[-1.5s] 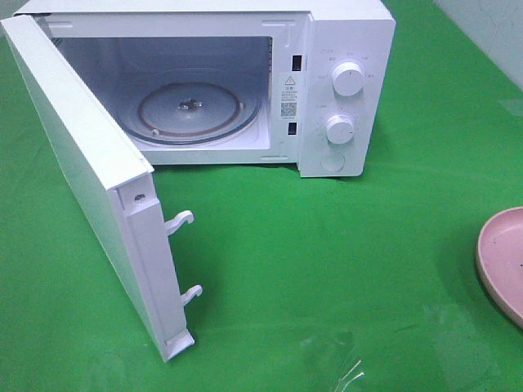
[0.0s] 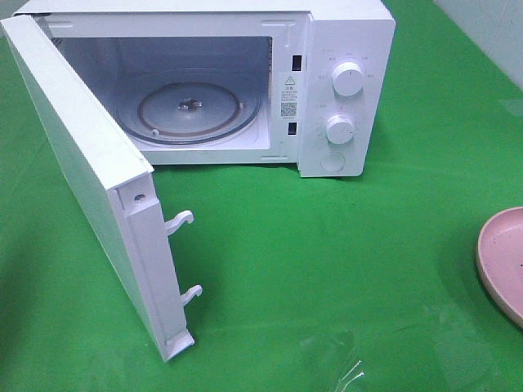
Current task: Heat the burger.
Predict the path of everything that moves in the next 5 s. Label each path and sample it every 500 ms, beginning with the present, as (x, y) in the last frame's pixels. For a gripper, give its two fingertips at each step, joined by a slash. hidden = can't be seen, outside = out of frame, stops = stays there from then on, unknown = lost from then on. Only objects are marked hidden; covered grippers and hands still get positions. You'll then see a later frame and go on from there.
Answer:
white microwave door: (94, 167) (94, 167) (97, 165) (143, 132) (164, 114) (168, 105) (170, 100) stops
black robot gripper: outside outside (15, 160)/(5, 134) (88, 150)/(77, 116) (156, 142)/(142, 108) (219, 135)/(203, 105) (255, 128)/(237, 101) (230, 161)/(227, 140) (177, 217)/(197, 204) outside outside

